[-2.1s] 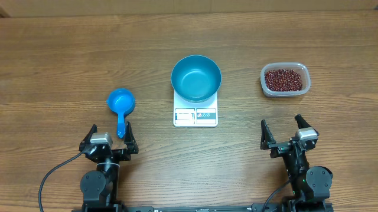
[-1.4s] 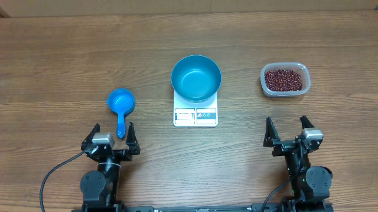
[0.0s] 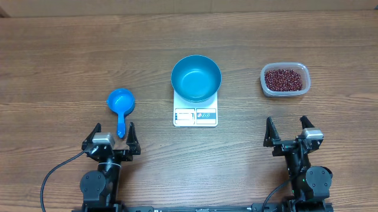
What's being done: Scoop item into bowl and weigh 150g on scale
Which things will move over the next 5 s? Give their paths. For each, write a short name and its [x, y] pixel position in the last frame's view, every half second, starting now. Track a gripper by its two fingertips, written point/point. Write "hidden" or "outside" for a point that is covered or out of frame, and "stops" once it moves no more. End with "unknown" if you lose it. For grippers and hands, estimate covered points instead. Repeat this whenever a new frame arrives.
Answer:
robot's left gripper: [102, 124]/[132, 124] [112, 122]/[141, 125] [107, 115]/[139, 121] [69, 100]/[110, 96] [78, 95]/[116, 91] [92, 96]/[126, 91] [97, 121]/[126, 112] [102, 126]/[129, 116] [112, 122]/[132, 115] [117, 124]/[130, 120] [119, 117]/[130, 113]

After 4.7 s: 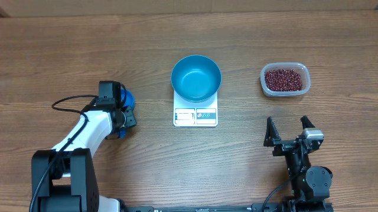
blue plastic scoop: [121, 107] [121, 104] [120, 104] [122, 104] [126, 80] [146, 66] [184, 67] [197, 66] [201, 62] [202, 60] [201, 59]
robot's left gripper: [119, 124]/[130, 120] [119, 113]/[129, 109] [122, 114]/[128, 112] [124, 115]/[128, 113] [121, 98]/[125, 97] [150, 73]/[153, 72] [187, 82]/[190, 81] [200, 82]/[203, 80] [206, 78]/[209, 76] [206, 75]/[209, 72] [205, 74]/[208, 72]
robot's right gripper: [270, 119]/[302, 117] [270, 119]/[302, 117] [270, 119]/[302, 117] [270, 119]/[302, 117] [270, 119]/[302, 117] [270, 119]/[302, 117] [263, 120]/[278, 121] [267, 118]/[268, 122] [256, 121]/[262, 116] [222, 99]/[233, 95] [204, 88]/[213, 87]

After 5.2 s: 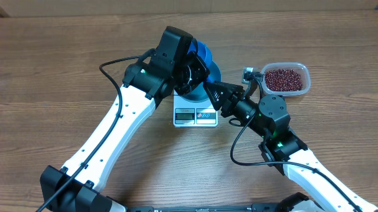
blue plastic scoop: [200, 59] [200, 59] [199, 59] [199, 58] [202, 58] [216, 61] [246, 62] [266, 64] [273, 68] [282, 70] [294, 70]
robot's left gripper: [205, 74]/[208, 71] [205, 74]/[208, 71] [205, 74]/[207, 71] [204, 74]/[207, 71] [200, 77]/[210, 67] [190, 81]/[214, 62] [165, 83]/[195, 71] [169, 104]/[200, 102] [185, 114]/[185, 114] [197, 117]/[197, 117] [201, 116]/[201, 116]
robot's right gripper: [206, 85]/[214, 83] [207, 83]/[214, 82] [203, 84]/[209, 83] [204, 82]/[207, 82] [206, 81]/[206, 81] [219, 83]/[219, 83] [256, 80]/[256, 80] [277, 97]/[277, 97] [279, 99]/[279, 99] [284, 97]/[284, 97] [294, 96]/[294, 96]

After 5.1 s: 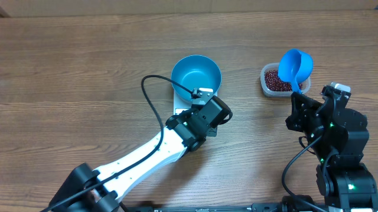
robot's left gripper: [202, 116]/[202, 116] [201, 116]/[201, 116] [200, 116]/[201, 116] [198, 111]/[198, 111] [198, 111]/[198, 111] [199, 113]/[199, 113] [200, 114]/[200, 114] [200, 114]/[200, 115] [200, 114]/[200, 114] [197, 118]/[197, 118] [196, 91]/[196, 91]

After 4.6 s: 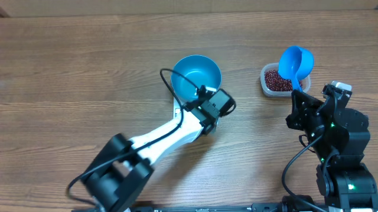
blue plastic scoop: [296, 67] [293, 71] [290, 75] [288, 78] [289, 78] [296, 70] [309, 54] [308, 61] stops
robot's left gripper: [198, 116]/[199, 116] [187, 95]/[187, 95] [158, 97]/[158, 97] [152, 100]/[166, 103] [144, 99]/[178, 109] [144, 99]/[178, 109] [144, 99]/[178, 109] [144, 99]/[178, 109] [145, 99]/[178, 109] [147, 110]/[179, 122] [143, 115]/[176, 127]
robot's right gripper: [295, 93]/[295, 93] [293, 98]/[293, 98] [291, 100]/[291, 100] [289, 104]/[289, 104] [289, 105]/[289, 105] [299, 92]/[299, 92] [312, 65]/[312, 65] [303, 73]/[303, 73] stops

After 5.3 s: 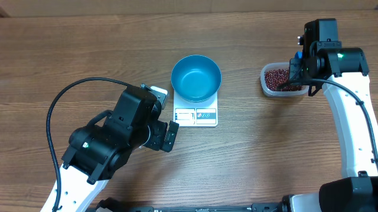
blue plastic scoop: [308, 64] [308, 64] [308, 64] [308, 65] [311, 67] [302, 74] [299, 72] [298, 71] [297, 74] [295, 76] [291, 79]
robot's right gripper: [303, 76]/[303, 76] [303, 76]/[303, 76] [303, 76]/[303, 76] [304, 77]/[304, 77] [310, 75]/[310, 75] [300, 79]/[300, 79] [301, 75]/[302, 75] [301, 76]/[301, 76] [299, 79]/[299, 79] [295, 80]/[295, 80] [290, 85]/[290, 85]

